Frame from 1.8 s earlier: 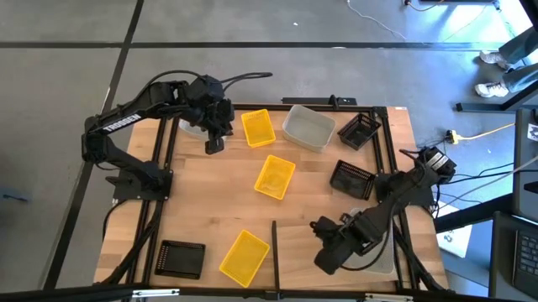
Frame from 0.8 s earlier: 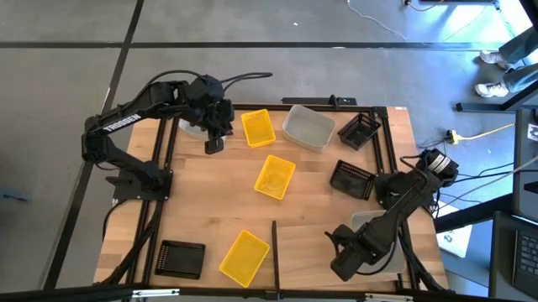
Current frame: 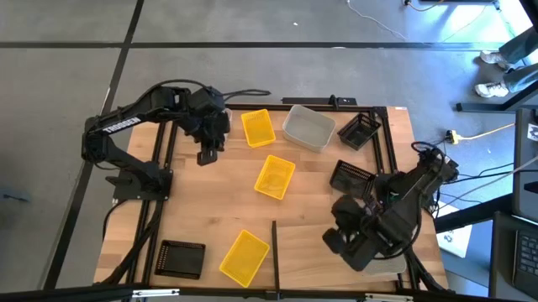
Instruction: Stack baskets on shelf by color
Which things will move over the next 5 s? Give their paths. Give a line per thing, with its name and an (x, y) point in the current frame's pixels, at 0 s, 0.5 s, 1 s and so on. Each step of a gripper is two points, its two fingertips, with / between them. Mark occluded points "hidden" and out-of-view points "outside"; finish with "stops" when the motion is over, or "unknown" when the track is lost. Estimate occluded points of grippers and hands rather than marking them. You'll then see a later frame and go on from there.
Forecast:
black mesh basket: (352, 180) hidden hidden (352, 180) (352, 180) (351, 180) (351, 180) (349, 174) (343, 182) (335, 211) (327, 241)
robot's left gripper: (224, 147)/(224, 151) (230, 144)/(230, 148) (232, 143)/(232, 147) stops
robot's right gripper: (335, 215)/(335, 215) (329, 178)/(329, 178) (335, 172)/(337, 170) (333, 183)/(337, 179) (335, 187)/(338, 183) (333, 187)/(337, 183) (330, 187)/(333, 183) (329, 180)/(329, 180) (323, 176)/(323, 176) (307, 205)/(307, 205) (303, 228)/(303, 228)

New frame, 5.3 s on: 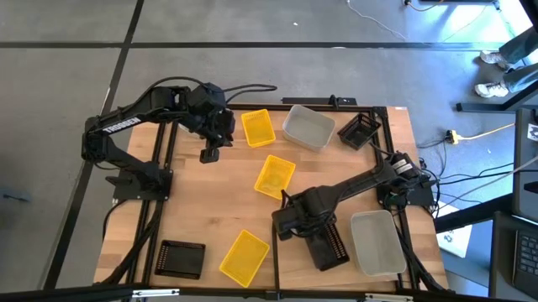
black mesh basket: (325, 246) (324, 249) (323, 247) (323, 247) (323, 247) (326, 250) (330, 252) (333, 253) stops
robot's right gripper: (304, 232)/(304, 232) (305, 233)/(308, 232) (294, 223)/(298, 222) (291, 233)/(293, 232) (299, 236)/(302, 235) (314, 238)/(317, 237) (305, 251)/(308, 250) (306, 267)/(308, 265) (310, 270)/(313, 268) (309, 266)/(311, 264) (308, 266)/(310, 264)

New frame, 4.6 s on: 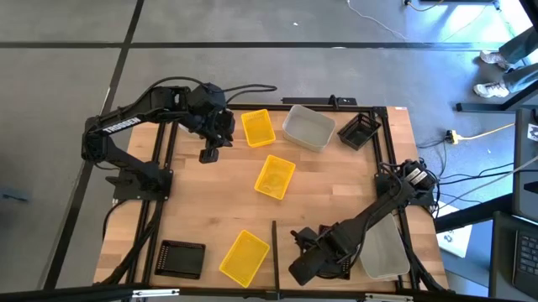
robot's left gripper: (233, 141)/(232, 146) (233, 141)/(232, 146) (233, 141)/(232, 146) (229, 144)/(229, 148) (239, 157)/(237, 161) (254, 171)/(252, 174) (261, 185)/(259, 189) (262, 187)/(260, 190) (261, 190)/(259, 193) (259, 191)/(258, 194) (264, 188)/(264, 188)
robot's right gripper: (308, 266)/(311, 264) (307, 268)/(309, 265) (315, 275)/(317, 273) (311, 257)/(313, 254) (311, 217)/(313, 215) (324, 167)/(326, 164) (334, 140)/(336, 137) stops

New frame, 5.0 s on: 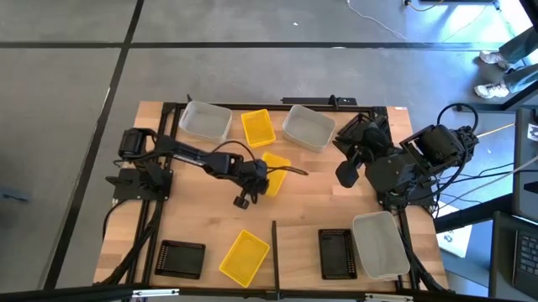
yellow basket: (271, 174) (277, 151) (283, 132) (286, 134) (289, 137) (290, 138) stops
robot's left gripper: (262, 190)/(262, 190) (269, 153)/(269, 153) (270, 141)/(270, 141) (277, 140)/(277, 140) (280, 144)/(280, 144) (280, 144)/(280, 144) (283, 149)/(283, 149) (284, 150)/(283, 152) (285, 157)/(284, 159) (287, 159)/(286, 161) (282, 162)/(281, 165)
robot's right gripper: (333, 142)/(336, 139) (332, 145)/(334, 142) (329, 129)/(333, 123) (315, 132)/(318, 126) (309, 129)/(312, 123) (306, 127)/(306, 125) (306, 127)/(306, 127) (306, 127)/(306, 127) (308, 122)/(308, 122) stops

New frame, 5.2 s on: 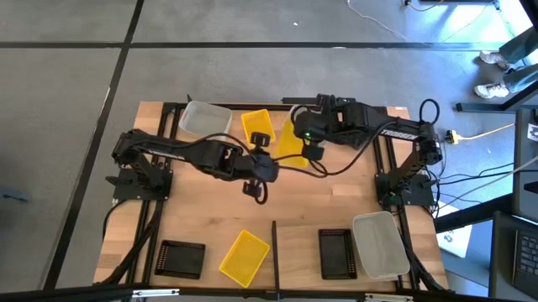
yellow basket: (292, 143) (303, 147) (313, 188) (314, 217) (301, 242) (301, 249) (300, 253) stops
robot's left gripper: (273, 161)/(272, 164) (257, 148)/(257, 151) (229, 130)/(230, 133) (219, 127)/(220, 130) (219, 127)/(220, 131) (219, 127)/(219, 131) (219, 127)/(219, 131) (219, 127)/(219, 131) (219, 127)/(219, 131) (219, 128)/(219, 131) (214, 131)/(215, 134)
robot's right gripper: (307, 124)/(307, 124) (316, 129)/(316, 129) (318, 169)/(318, 168) (320, 197)/(320, 197) (304, 221)/(304, 221) (302, 229)/(302, 229) (301, 232)/(301, 230) (301, 233)/(301, 232) (300, 235)/(300, 230) (301, 233)/(300, 228) (307, 201)/(308, 196)

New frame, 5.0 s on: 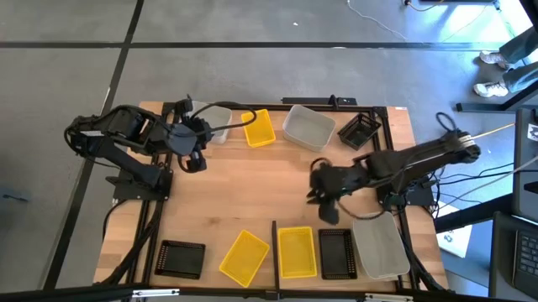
grey plastic basket: (308, 128) (308, 128) (308, 128) (308, 128) (308, 128) (308, 128) (319, 122) (317, 117) (323, 123) (341, 167) (358, 201)
robot's left gripper: (214, 131)/(215, 134) (214, 128)/(215, 132) (213, 118)/(214, 121) (216, 121)/(218, 124) (217, 121)/(218, 124) (217, 121)/(218, 124) (216, 121)/(218, 124) (217, 121)/(218, 124) (216, 121)/(218, 124) (216, 121)/(218, 124) (215, 117)/(217, 119)
robot's right gripper: (307, 201)/(308, 196) (348, 159)/(351, 156) (345, 152)/(346, 147) (332, 147)/(331, 143) (329, 146)/(328, 142) (327, 147)/(325, 144) (325, 148)/(325, 148) (322, 145)/(322, 145) (323, 156)/(323, 156) (344, 203)/(344, 203) (372, 237)/(372, 237)

